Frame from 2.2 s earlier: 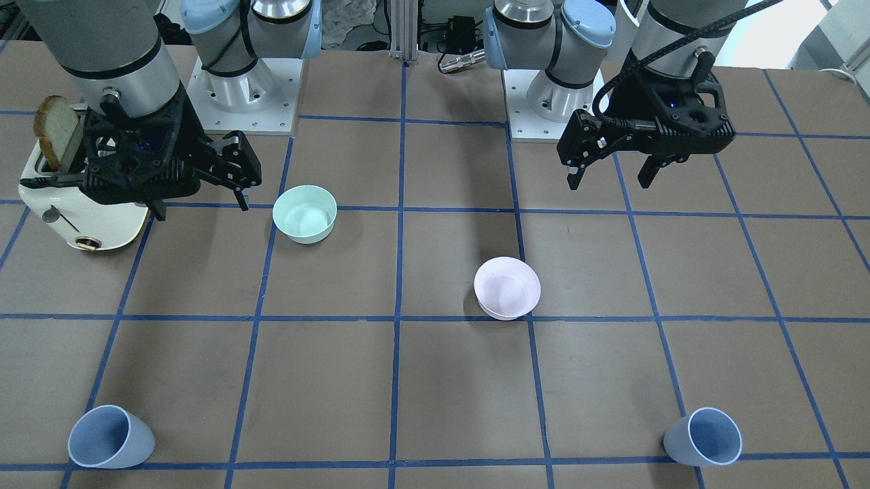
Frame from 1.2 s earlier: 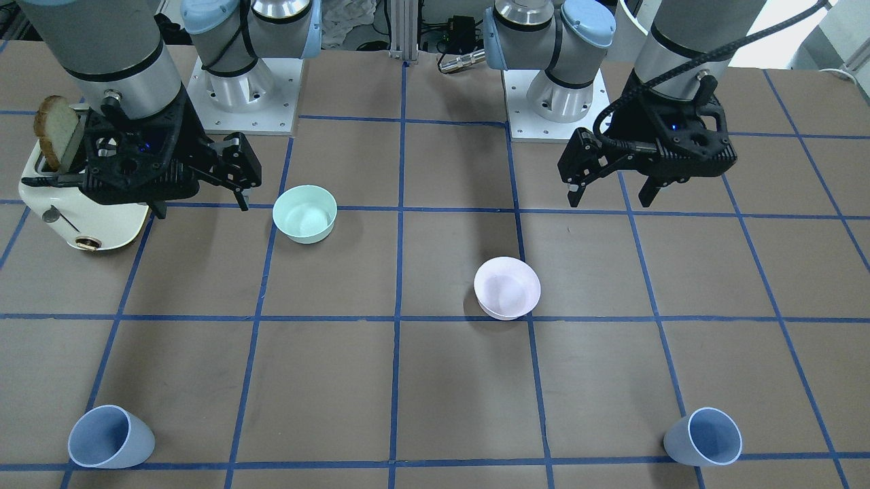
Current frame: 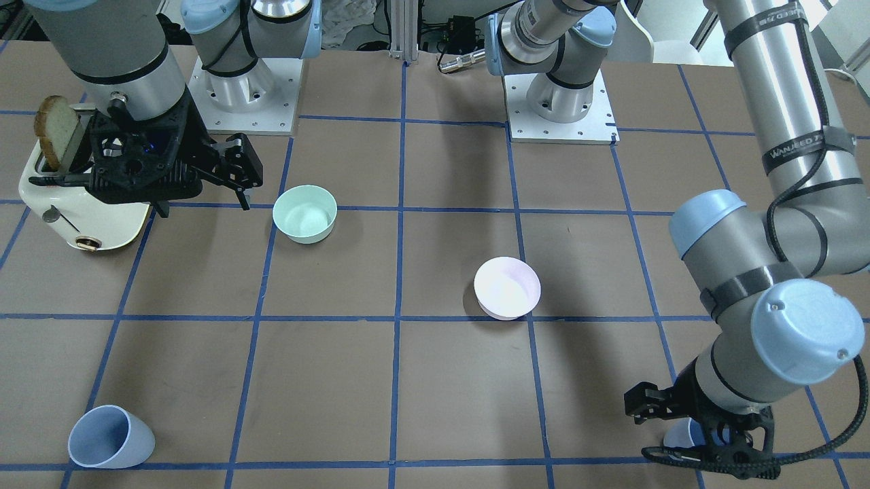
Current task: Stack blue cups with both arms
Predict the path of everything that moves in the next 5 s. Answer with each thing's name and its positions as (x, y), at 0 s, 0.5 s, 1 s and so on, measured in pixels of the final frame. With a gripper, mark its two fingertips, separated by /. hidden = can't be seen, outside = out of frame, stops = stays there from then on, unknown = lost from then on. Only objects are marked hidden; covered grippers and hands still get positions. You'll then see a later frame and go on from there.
blue cup: (703, 437) (703, 437) (700, 437) (661, 434) (622, 432) (545, 416) (440, 391) (420, 393) (409, 398) (398, 403) (396, 403)
robot's left gripper: (701, 422)/(637, 414) (704, 431)/(642, 424) (700, 429)/(654, 424) (678, 426)/(676, 425) (641, 421)/(638, 420) (501, 397)/(498, 397) (409, 374)/(406, 374) (397, 388)/(394, 388) (382, 389)/(379, 388) (382, 387)/(378, 387) (408, 385)/(354, 381)
robot's right gripper: (245, 206)/(171, 213) (246, 206)/(172, 213) (247, 207)/(174, 213) (247, 207)/(175, 213) (247, 207)/(175, 213) (247, 208)/(175, 214) (247, 208)/(175, 215) (247, 209)/(175, 215) (248, 210)/(176, 216) (214, 226)/(140, 230) (149, 324)/(69, 327)

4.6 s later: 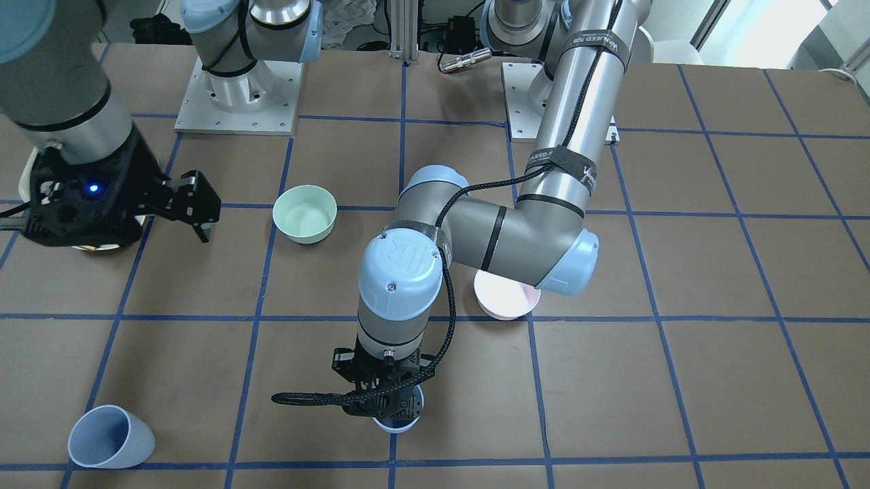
blue cup: (111, 437) (111, 437) (111, 437) (112, 436) (113, 435) (114, 433) (141, 410) (200, 363) (302, 338) (352, 347) (373, 371)
robot's left gripper: (386, 387)/(374, 386) (411, 383)/(353, 378) (445, 301)/(376, 294) (502, 186)/(435, 182) (566, 204)/(501, 198) (613, 212)/(546, 205) (612, 209)/(544, 202) stops
robot's right gripper: (205, 237)/(130, 240) (140, 341)/(59, 344) (80, 413)/(4, 415) (84, 423)/(15, 428) (106, 425)/(44, 429) (101, 429)/(79, 428) (86, 421)/(84, 420) (153, 360)/(150, 360) (288, 319)/(285, 319) (345, 345)/(342, 344) (357, 367)/(355, 366)

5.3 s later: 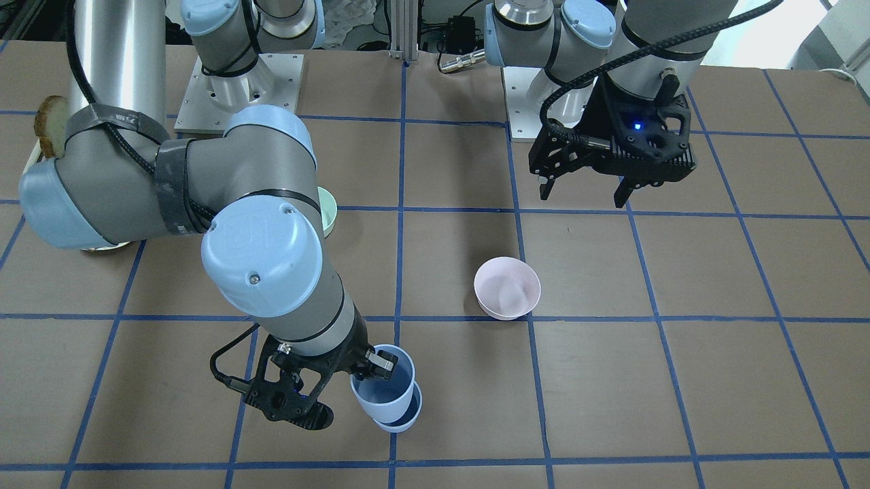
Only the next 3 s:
robot's right gripper: (361, 370)/(358, 369) (373, 366)/(371, 365) (373, 368)/(370, 367) (381, 373)/(347, 362) (287, 356)/(216, 349) (203, 245)/(125, 247) (223, 187)/(149, 190)

